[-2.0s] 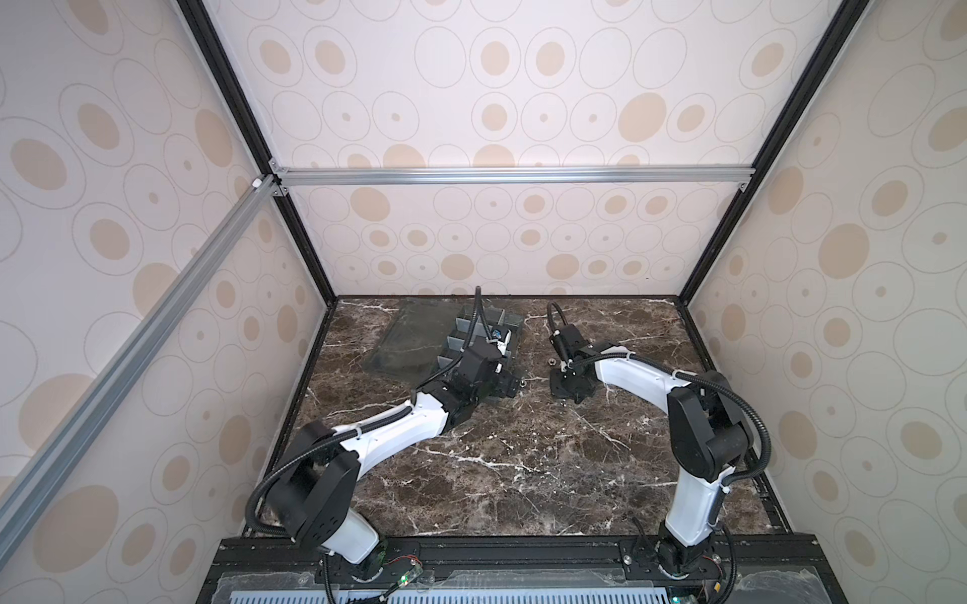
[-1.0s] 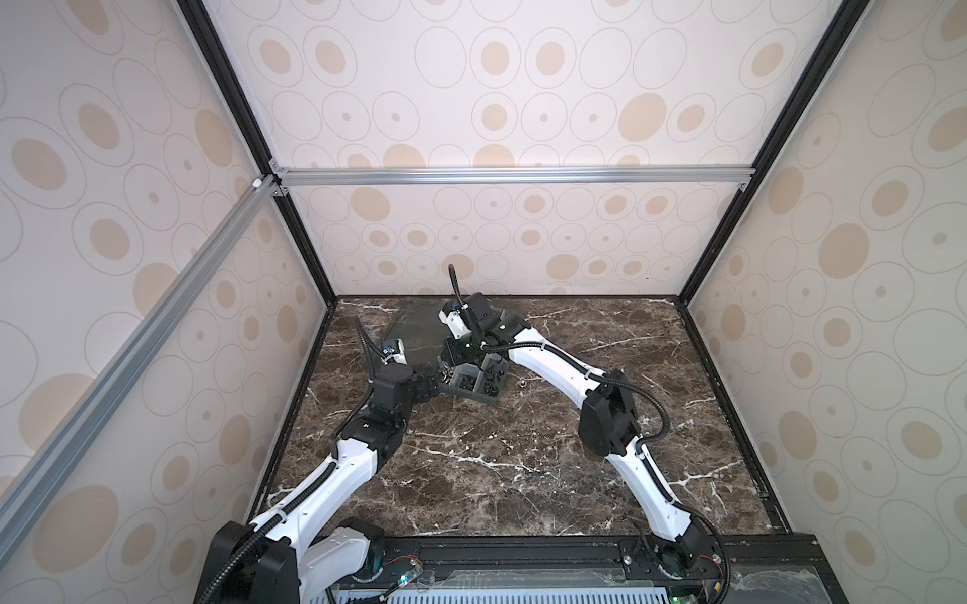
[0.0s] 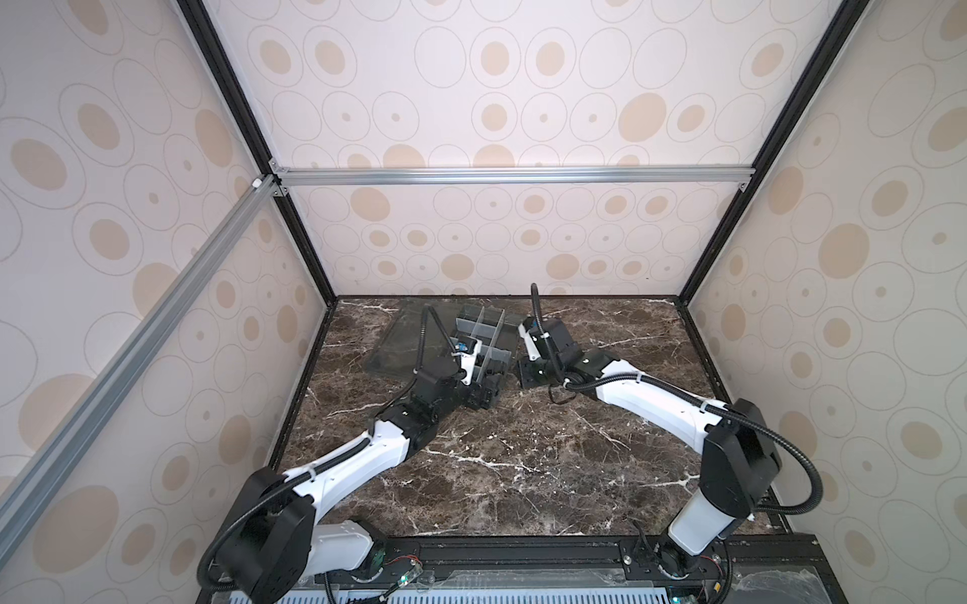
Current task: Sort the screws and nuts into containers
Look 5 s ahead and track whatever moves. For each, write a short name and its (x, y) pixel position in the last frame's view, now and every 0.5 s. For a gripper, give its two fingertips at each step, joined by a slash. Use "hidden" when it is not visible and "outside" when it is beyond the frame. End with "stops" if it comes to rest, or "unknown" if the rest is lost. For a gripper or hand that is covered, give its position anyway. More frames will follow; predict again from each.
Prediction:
left gripper: (496, 393)/(493, 402) (506, 397)/(503, 406) (506, 397)/(503, 406) (506, 397)/(503, 406) (507, 396)/(504, 405) (508, 393)/(505, 402) (502, 387)/(499, 396) (434, 376)/(435, 385) (457, 390)/(457, 399) (501, 407)/(498, 417) (545, 424)/(539, 435)
right gripper: (523, 384)/(520, 376) (564, 421)/(562, 414) (555, 419)/(555, 412) (554, 418)/(554, 411) (556, 419)/(554, 412) (554, 424)/(554, 420) (539, 400)/(539, 396) (453, 367)/(452, 362) (475, 381)/(472, 374) (532, 401)/(531, 392) (589, 421)/(589, 411)

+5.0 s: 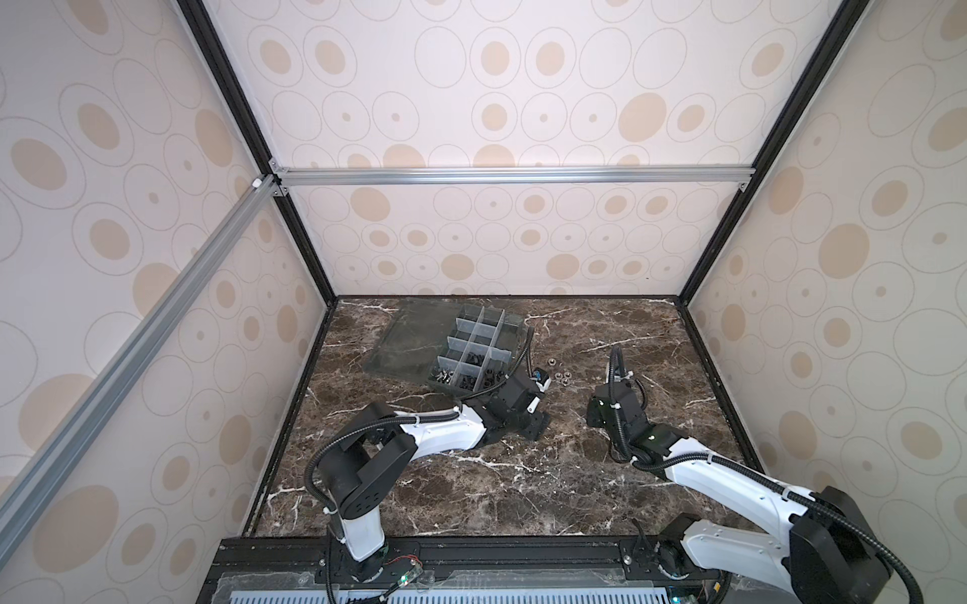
left gripper: (545, 424)/(539, 435) (543, 434)/(537, 443) (540, 440)/(535, 448) (537, 441)/(534, 445) (506, 411)/(504, 416) (455, 373)/(453, 378) (448, 374)/(445, 380) (450, 376)/(449, 383) stops
right gripper: (589, 421)/(589, 411) (587, 417)/(587, 407) (584, 416)/(584, 406) (581, 414)/(581, 404) (578, 410)/(578, 399) (571, 403)/(570, 392) (556, 396)/(555, 386) (538, 393)/(536, 384) (520, 390)/(517, 382) stops

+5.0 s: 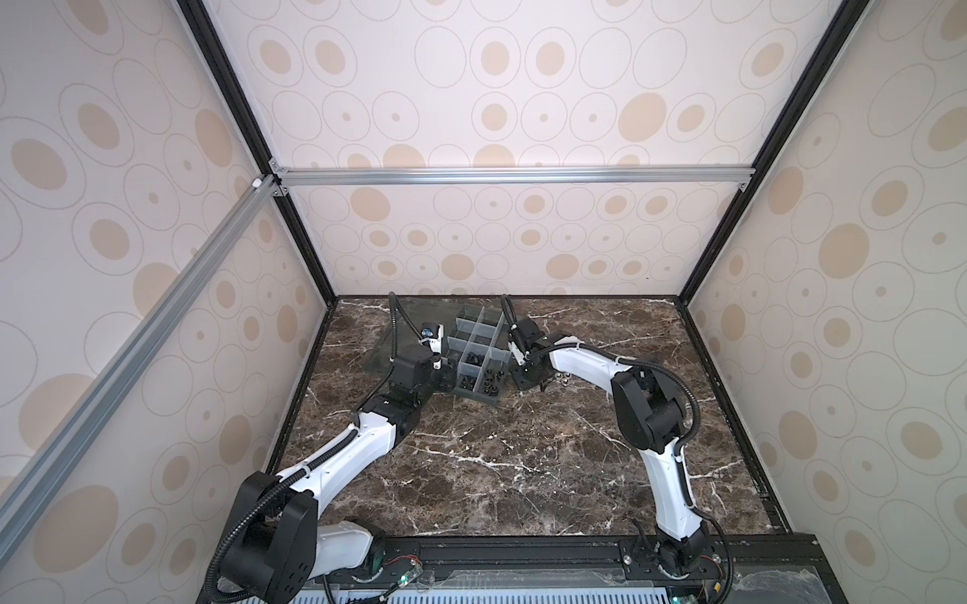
left gripper: (452, 376)/(452, 385) (435, 371)/(437, 381) (428, 376)/(429, 385) (436, 371)/(437, 380) (460, 369)/(459, 378) (509, 370)/(505, 379) (515, 371)/(510, 380) (491, 367)/(487, 376) (456, 362)/(455, 371) stops
right gripper: (520, 387)/(518, 382) (505, 352)/(503, 347) (458, 358)/(455, 352) (467, 359)/(464, 352) (496, 362)/(493, 355) (553, 369)/(550, 361) (558, 376)/(555, 370) (543, 371)/(542, 366) (517, 358)/(515, 353) (497, 358)/(495, 353) (478, 358)/(475, 352)

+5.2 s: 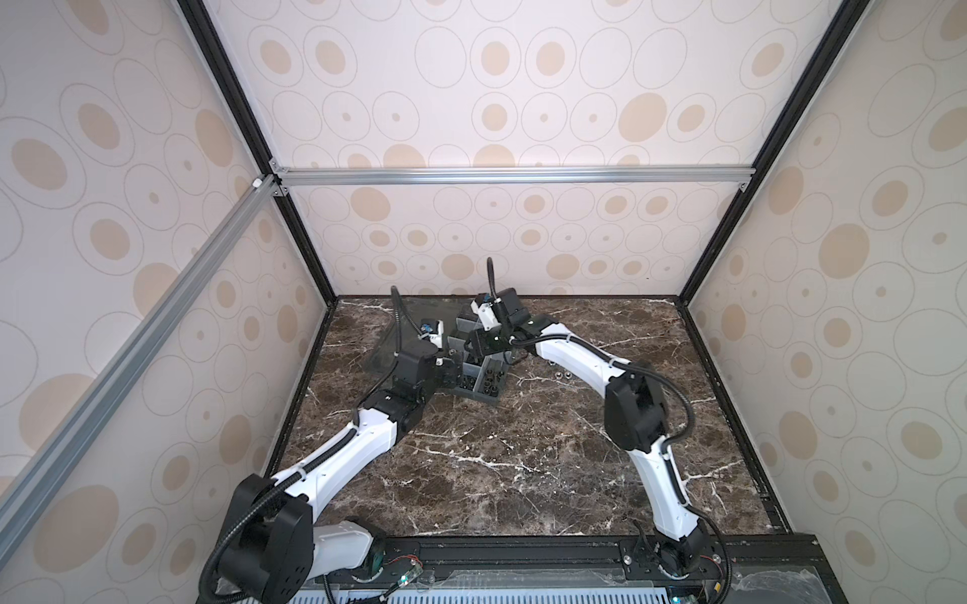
left gripper: (455, 370)/(453, 379) (520, 367)/(515, 376) (552, 365)/(545, 374) (562, 365)/(554, 374) stops
right gripper: (470, 358)/(467, 352) (543, 378)/(542, 369) (579, 393)/(579, 382) (590, 403)/(590, 391) (592, 404)/(592, 391) (591, 403)/(591, 390) (593, 398)/(591, 382) stops

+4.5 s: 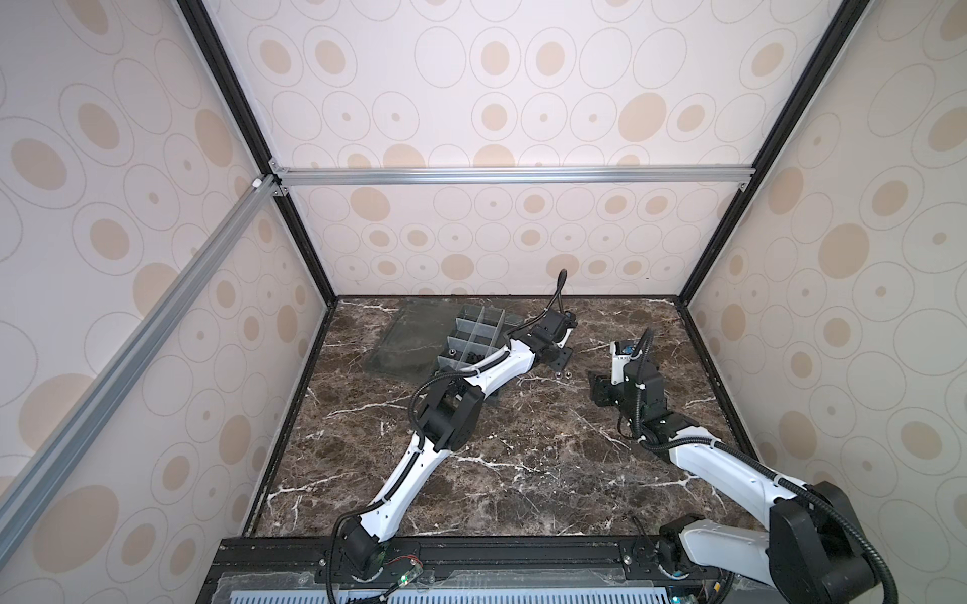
left gripper: (568, 359)/(561, 368) (567, 364)/(560, 371) (565, 368)/(559, 374) (564, 370)/(560, 375) (564, 371)/(560, 376) (564, 372)/(561, 376) (564, 373)/(561, 377) (550, 368)/(547, 372) (515, 359)/(512, 364) (464, 355)/(461, 360) (457, 354)/(452, 359)

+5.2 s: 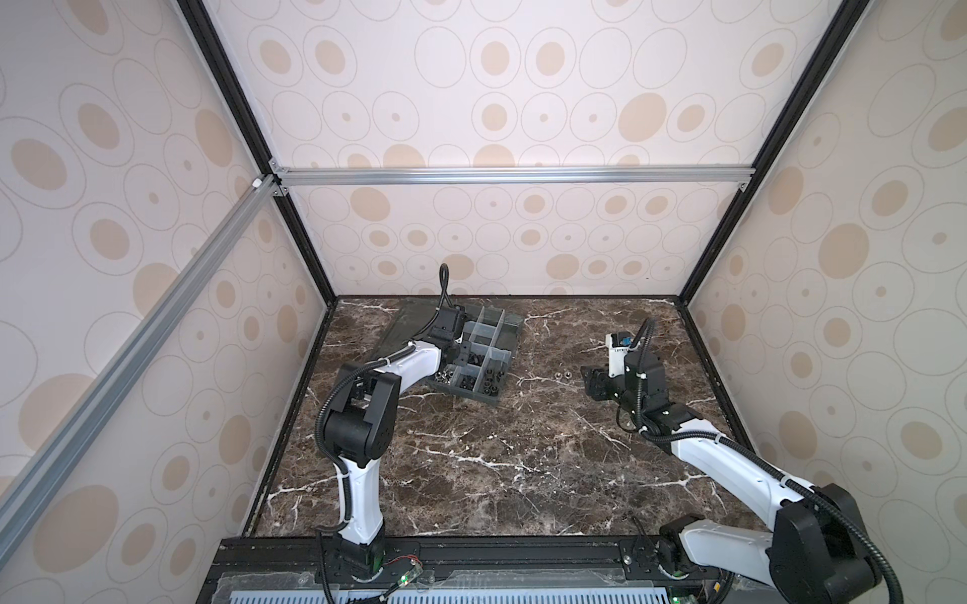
left gripper: (458, 353)/(452, 359) (532, 343)/(526, 350) (568, 371)/(561, 379) (568, 376)/(562, 382) (566, 380)/(560, 386) (563, 384)/(559, 388) (562, 385)/(559, 388) (564, 382)/(561, 385) (553, 364)/(550, 367) (471, 349)/(468, 354) (458, 352)/(455, 356)
right gripper: (586, 390)/(583, 371) (583, 387)/(582, 370) (615, 409)/(613, 391) (614, 433)/(611, 415) (612, 442)/(609, 424) stops

